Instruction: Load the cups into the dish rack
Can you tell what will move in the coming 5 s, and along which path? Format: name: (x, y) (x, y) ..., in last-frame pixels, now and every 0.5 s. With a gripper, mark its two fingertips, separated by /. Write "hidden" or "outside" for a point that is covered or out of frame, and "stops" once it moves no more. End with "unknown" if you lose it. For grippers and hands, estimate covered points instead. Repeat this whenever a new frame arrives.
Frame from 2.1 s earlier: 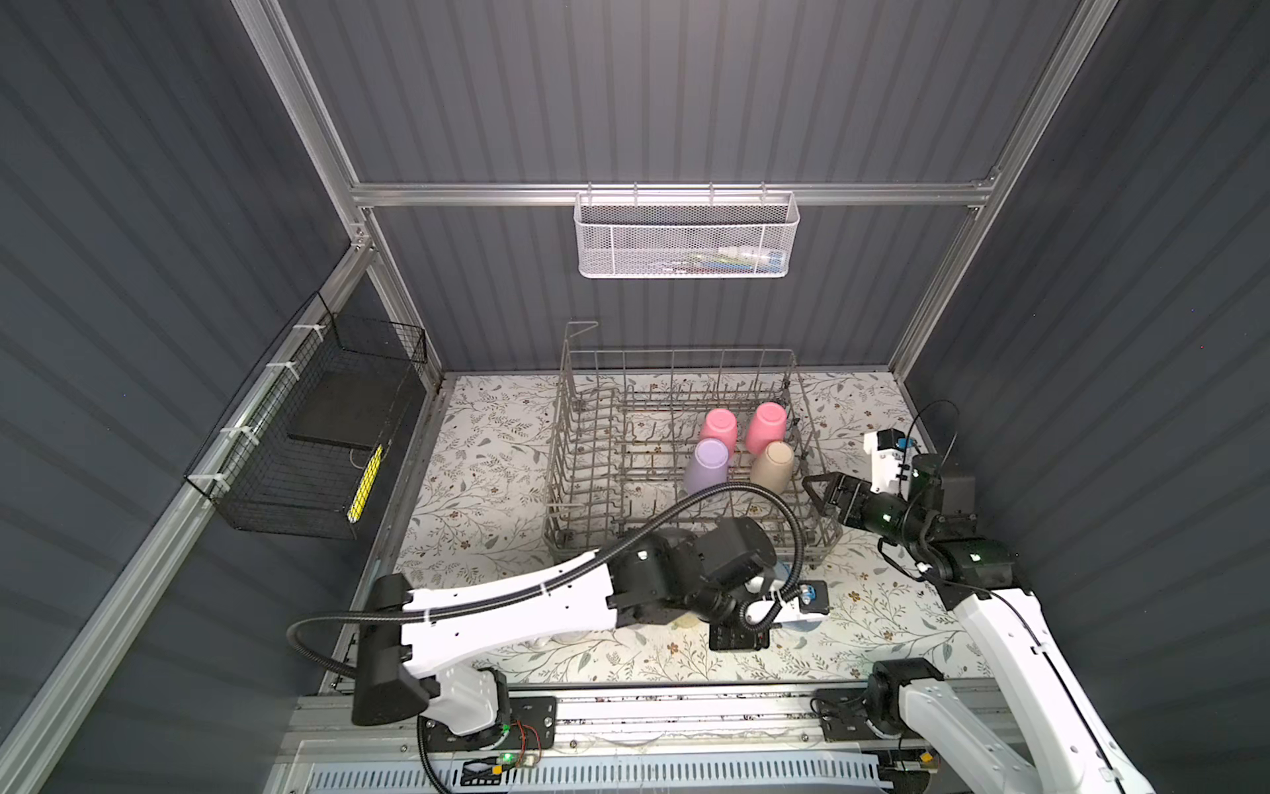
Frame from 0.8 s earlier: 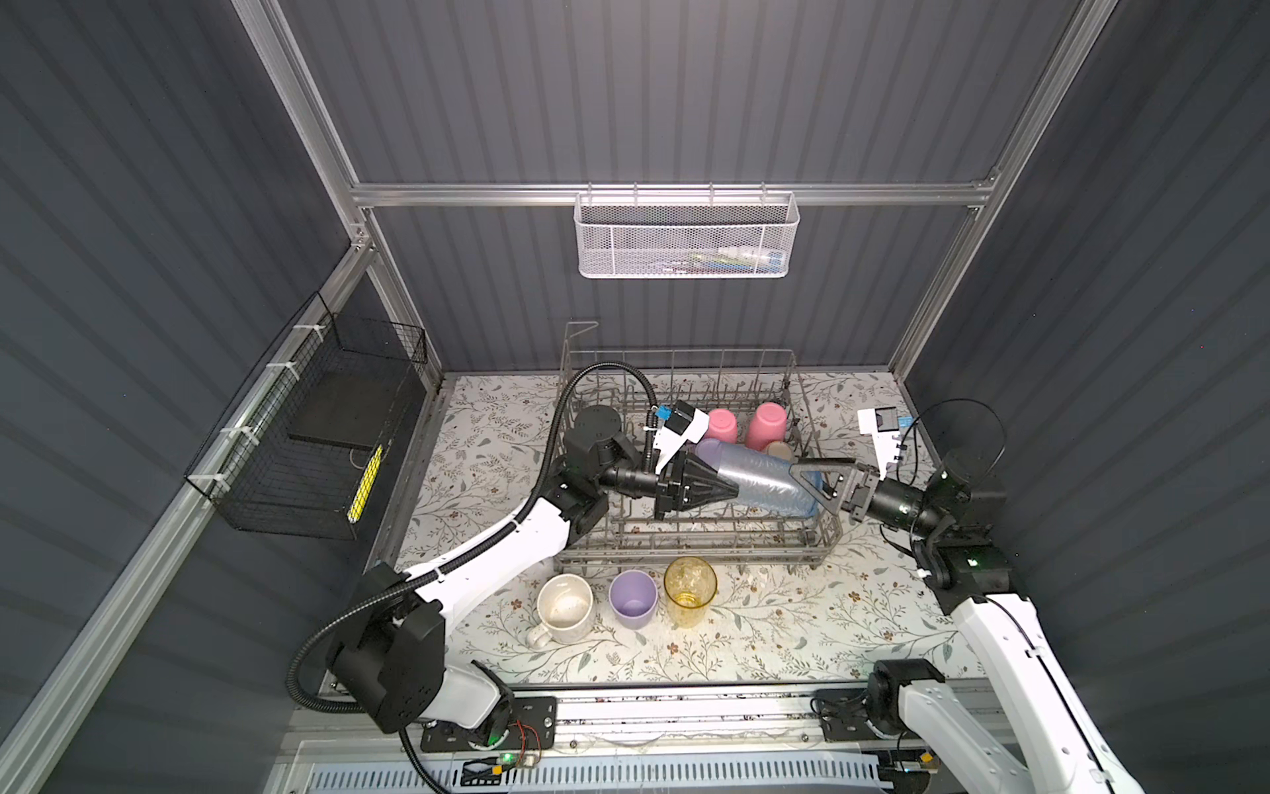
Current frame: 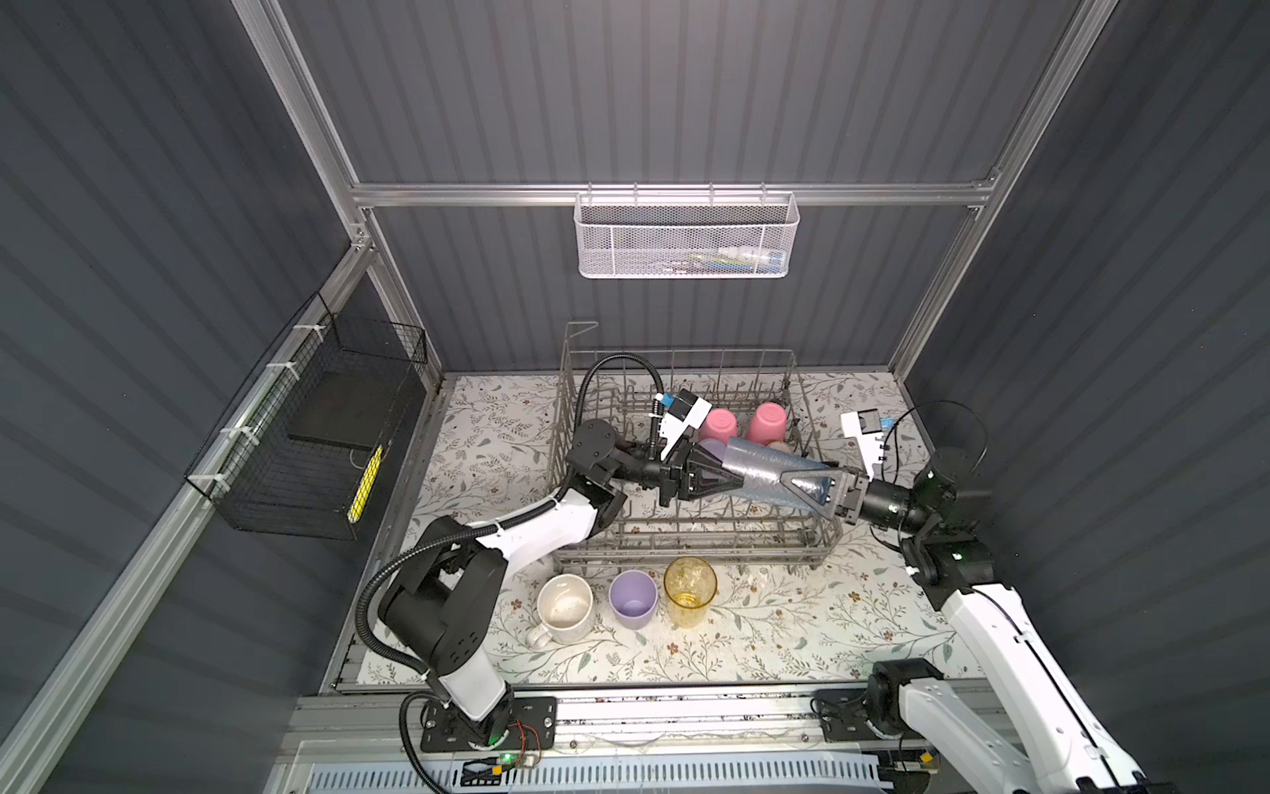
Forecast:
blue-gray translucent cup: (776, 476) (774, 474) (774, 474) (786, 468) (798, 464) (809, 485) (800, 494) (790, 498) stops
robot's left gripper: (741, 478)/(740, 480) (741, 479)/(740, 480) (740, 473)/(737, 482) (725, 460)/(722, 473) (715, 461)/(715, 476) (708, 472)/(710, 487) (707, 475)/(709, 490) (706, 476)/(709, 491) stops
robot's right gripper: (782, 476)/(783, 470) (772, 476)/(773, 471) (772, 473)/(776, 470) (786, 459)/(799, 459) (805, 460)/(835, 466) (807, 480)/(842, 487) (795, 485)/(830, 490) (784, 489)/(819, 491) (778, 491)/(814, 491) stops

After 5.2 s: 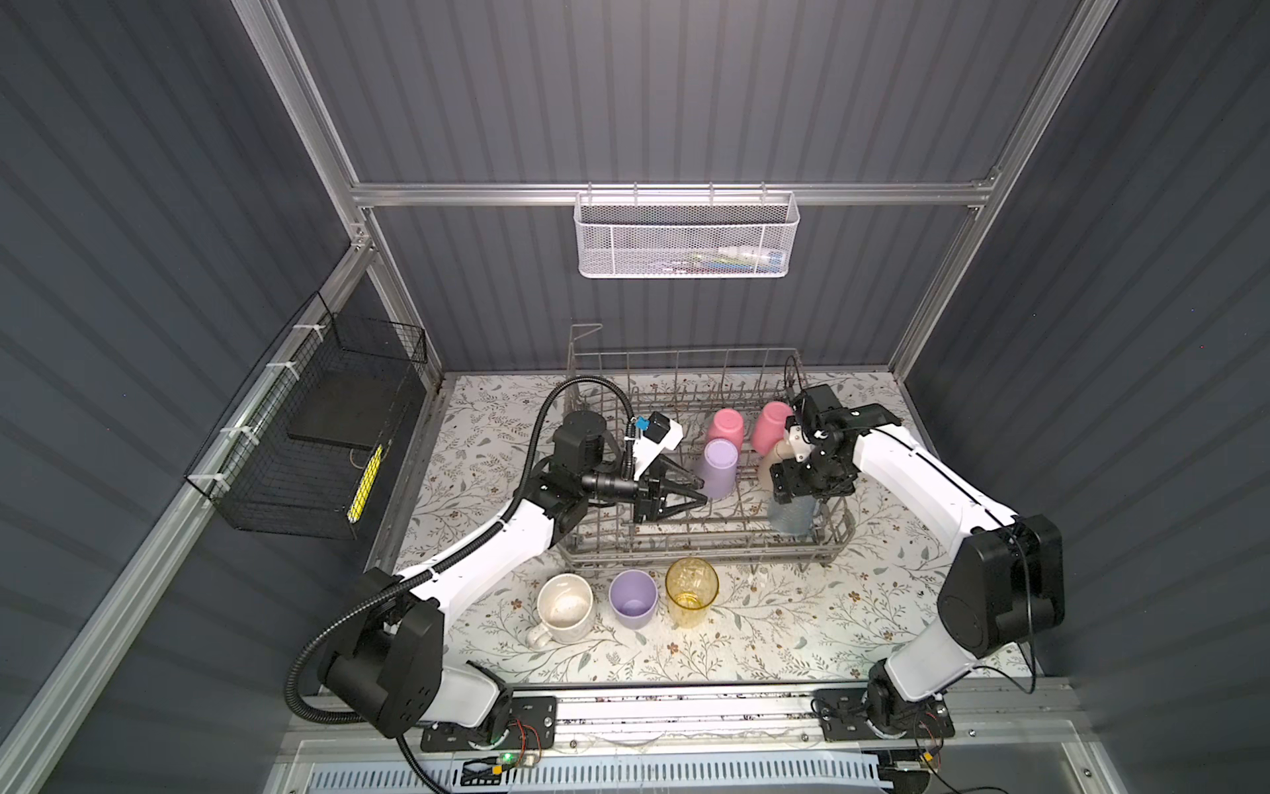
robot's left gripper: (703, 485)/(705, 500) (703, 486)/(705, 501) (700, 485)/(703, 501) (700, 484)/(707, 503) (703, 501)/(713, 526) (659, 460)/(677, 476) (623, 417)/(663, 435) (618, 406)/(657, 418) stops
robot's right gripper: (778, 498)/(821, 492) (782, 496)/(828, 490) (785, 470)/(833, 467) (777, 459)/(817, 449) (762, 463)/(793, 448) (727, 524)/(746, 493) (694, 589)/(706, 549) (693, 616)/(701, 577) (686, 624)/(692, 591) (688, 627)/(692, 605) (692, 618)/(693, 612)

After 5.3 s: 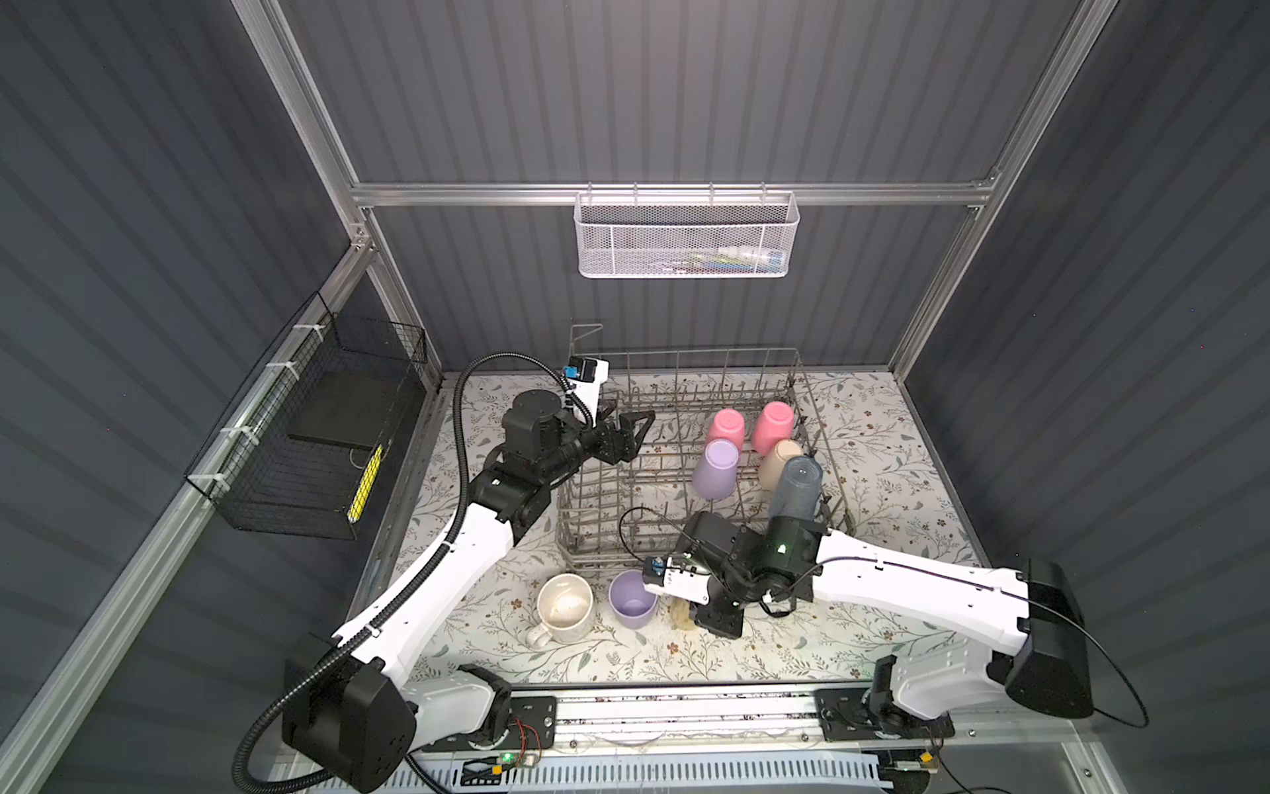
yellow translucent cup: (687, 592) (685, 563) (695, 530) (709, 498) (718, 474) (711, 466) (709, 463) (710, 464) (710, 464) (714, 468) (710, 453)
robot's left gripper: (617, 403)/(652, 414) (624, 405)/(658, 418) (642, 409)/(670, 428) (665, 422)/(680, 449) (680, 436)/(682, 470) (692, 452)/(691, 486) (703, 458)/(701, 488) (703, 450)/(702, 478) (702, 448)/(702, 476) (703, 449)/(703, 476) (696, 435)/(700, 460)
robot's right gripper: (694, 617)/(694, 612) (696, 594)/(697, 589) (722, 544)/(722, 540) (738, 505)/(738, 502) (748, 483)/(747, 481) (742, 470)/(741, 468) (740, 468)/(739, 466) (740, 472)/(739, 470) (741, 472)/(739, 468) (763, 475)/(758, 464) (781, 470)/(779, 460)

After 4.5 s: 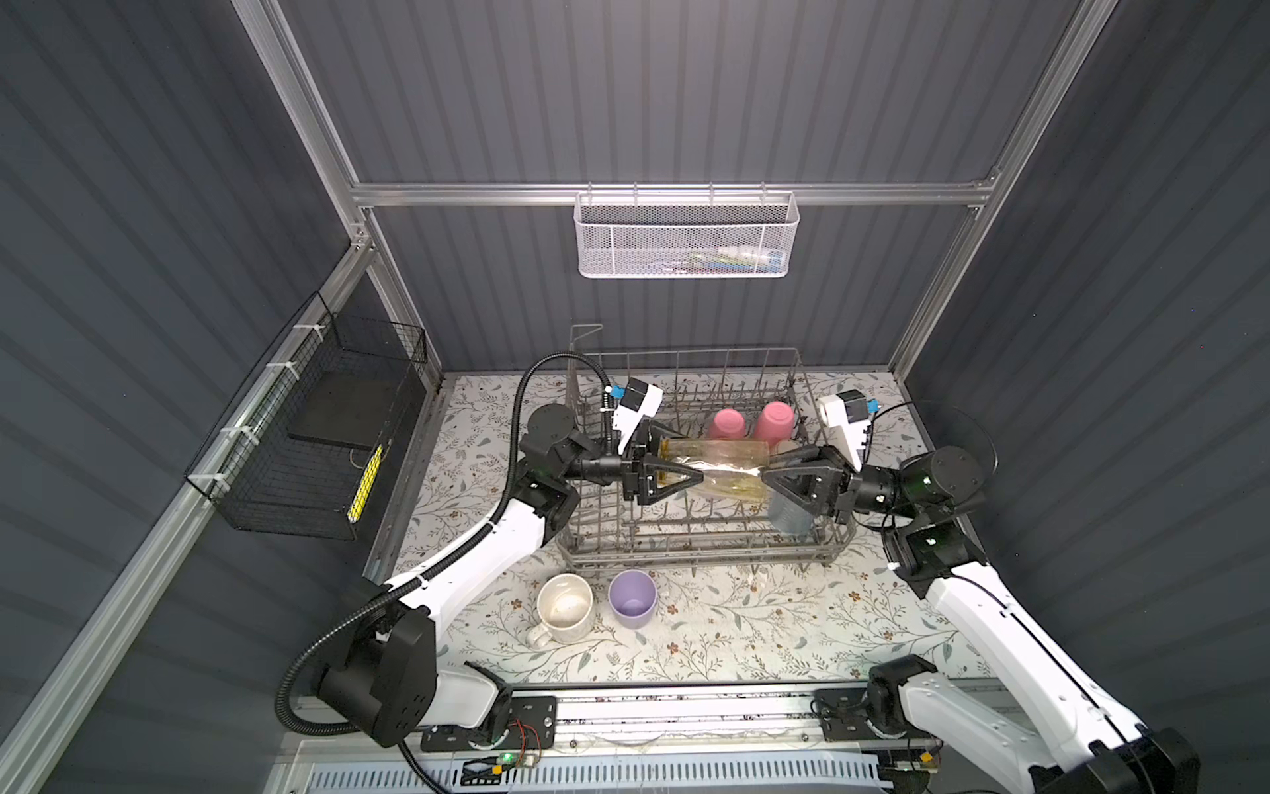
yellow translucent cup: (714, 468) (710, 453) (693, 413) (681, 383) (675, 395) (673, 408) (671, 420) stops
robot's left gripper: (703, 449)/(703, 476) (696, 435)/(700, 460) (669, 402)/(689, 417) (653, 373)/(683, 383) (648, 382)/(679, 392) (646, 392)/(676, 403) (646, 399)/(675, 411) (655, 404)/(683, 416) (659, 402)/(687, 416) stops
robot's right gripper: (763, 475)/(758, 464) (781, 470)/(779, 460) (799, 455)/(807, 450) (802, 460)/(815, 457) (799, 463)/(813, 461) (796, 464)/(810, 463) stops

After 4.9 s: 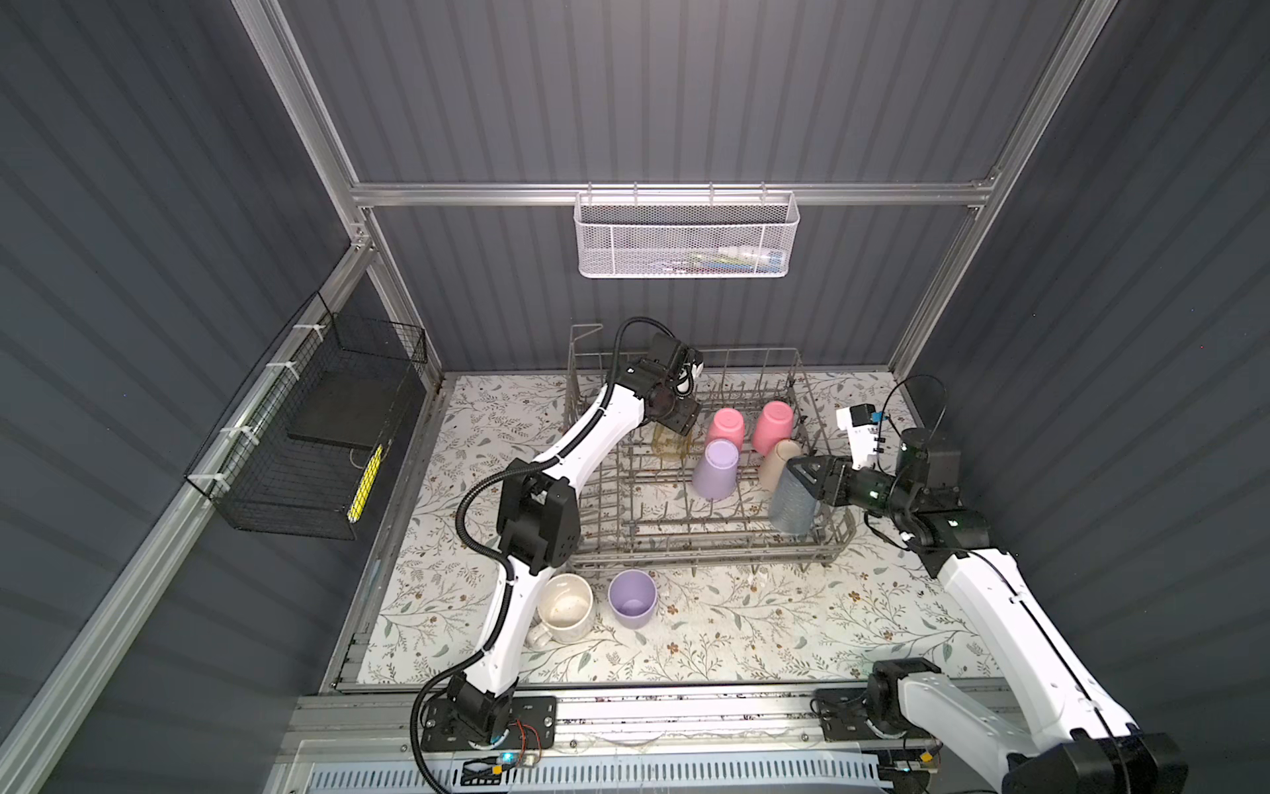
robot's left gripper: (667, 407)/(694, 422) (665, 407)/(693, 422) (662, 411)/(693, 427) (657, 407)/(696, 427) (647, 388)/(690, 408) (646, 422)/(683, 449) (638, 480)/(671, 512) (607, 465)/(650, 493) (567, 441)/(620, 455) (554, 428)/(609, 435) (552, 424)/(607, 431)
robot's right gripper: (789, 463)/(803, 463) (788, 463)/(802, 463) (788, 463)/(803, 463) (788, 463)/(803, 463) (787, 464)/(802, 463) (761, 474)/(775, 466) (742, 476)/(755, 466) (686, 560)/(693, 527) (645, 615)/(648, 582) (628, 634)/(628, 605) (626, 633)/(627, 609)

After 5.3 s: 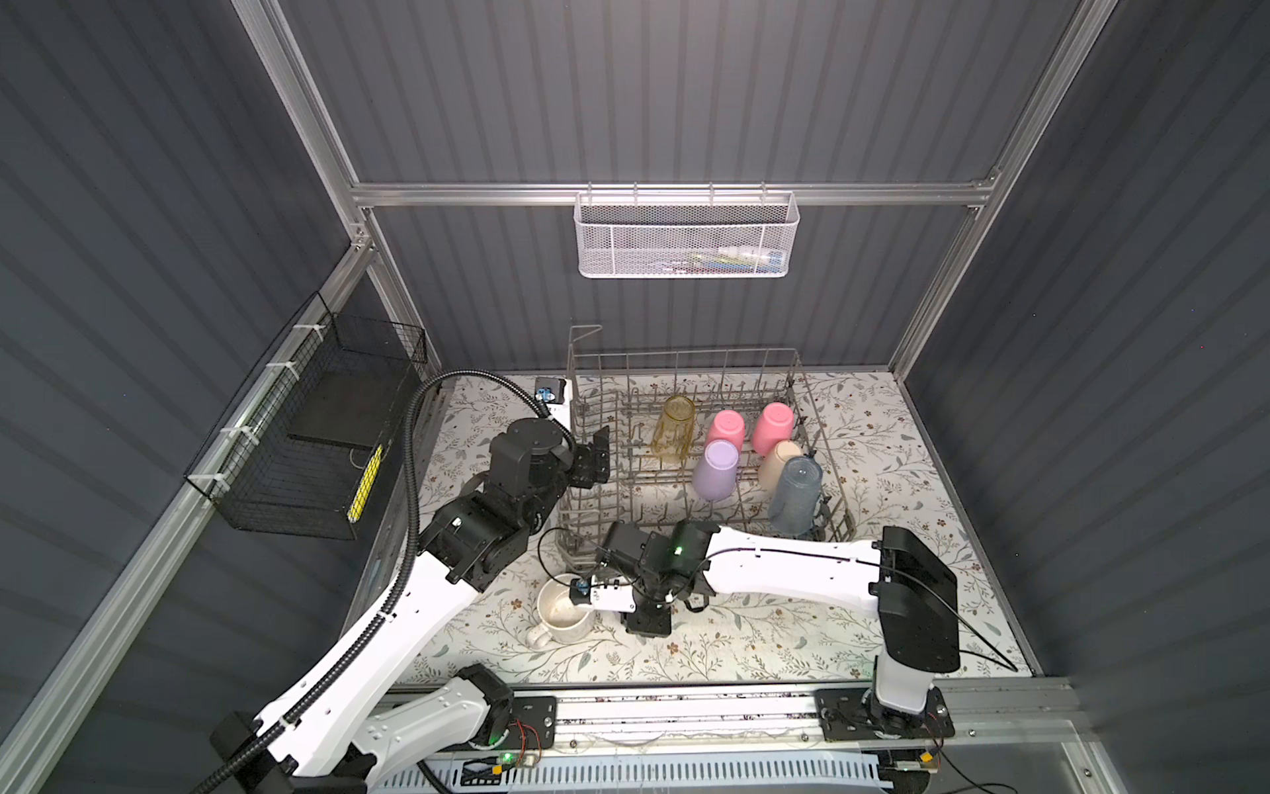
lavender cup: (629, 597) (639, 577) (670, 524) (700, 479) (704, 468) stops
robot's left gripper: (551, 423)/(606, 430) (554, 423)/(608, 429) (593, 411)/(642, 423) (662, 424)/(690, 449) (684, 433)/(700, 467) (691, 441)/(704, 471) stops
robot's right gripper: (629, 628)/(630, 615) (640, 610)/(640, 606) (697, 533)/(697, 530) (722, 484)/(722, 482) (723, 470)/(722, 468) (727, 471)/(725, 469) (726, 466)/(724, 464) (726, 465)/(724, 464) (724, 465)/(722, 464) (725, 466)/(719, 462) (747, 459)/(739, 453)

